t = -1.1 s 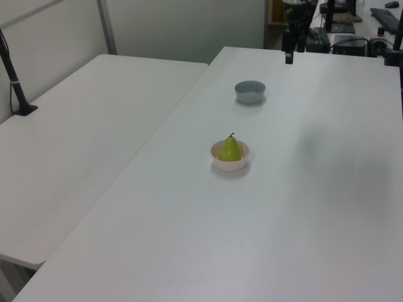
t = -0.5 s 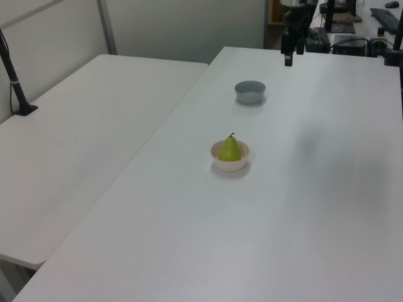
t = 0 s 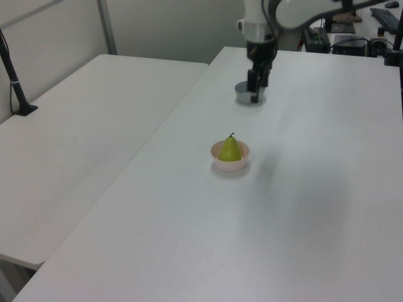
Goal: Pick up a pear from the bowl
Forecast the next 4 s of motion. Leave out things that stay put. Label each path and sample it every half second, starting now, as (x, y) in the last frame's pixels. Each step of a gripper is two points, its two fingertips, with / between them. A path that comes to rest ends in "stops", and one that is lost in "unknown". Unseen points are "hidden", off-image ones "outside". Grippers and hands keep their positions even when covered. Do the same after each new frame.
green pear: (230, 152) (230, 152) (229, 151) (227, 146) (230, 117) (250, 98) (263, 106) (264, 115) (264, 115)
gripper: (264, 88)/(255, 102) (238, 130)/(227, 146) (233, 147)/(224, 163) (230, 144)/(222, 157) (234, 109)/(225, 121) (257, 84)/(249, 94) (266, 102)/(259, 112) (266, 107)/(259, 119) (277, 68)/(267, 81)

